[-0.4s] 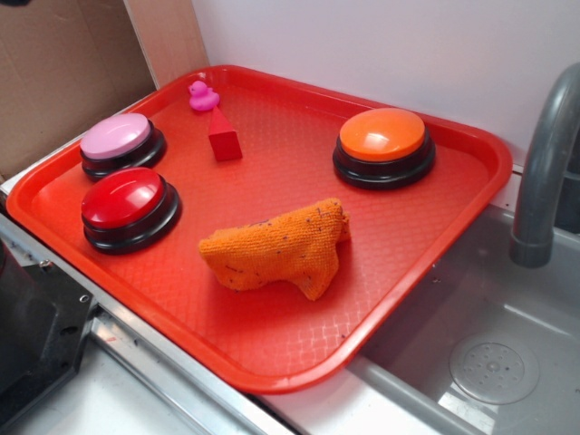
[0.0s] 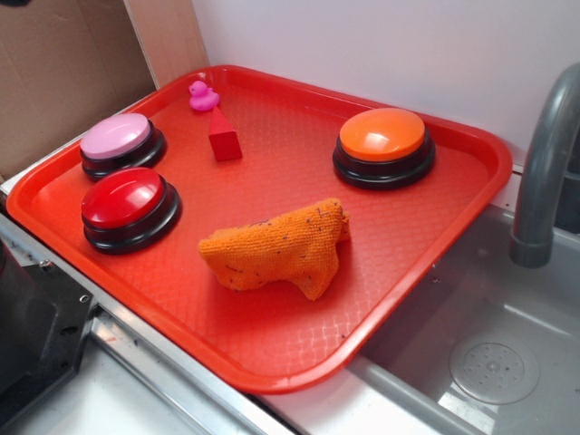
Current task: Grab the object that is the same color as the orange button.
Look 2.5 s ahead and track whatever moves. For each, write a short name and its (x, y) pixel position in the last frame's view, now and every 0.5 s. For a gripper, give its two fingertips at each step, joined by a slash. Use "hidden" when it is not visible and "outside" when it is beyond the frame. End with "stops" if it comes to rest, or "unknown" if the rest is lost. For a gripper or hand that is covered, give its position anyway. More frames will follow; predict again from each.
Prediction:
orange cloth: (279, 248) (279, 248) (279, 248) (279, 249) (266, 247) (239, 242)
robot's right gripper: outside/(25, 10) (112, 32)/(152, 57) (186, 137)/(207, 186) (219, 207)/(241, 255) (260, 247)/(281, 291) (196, 211)/(207, 229)

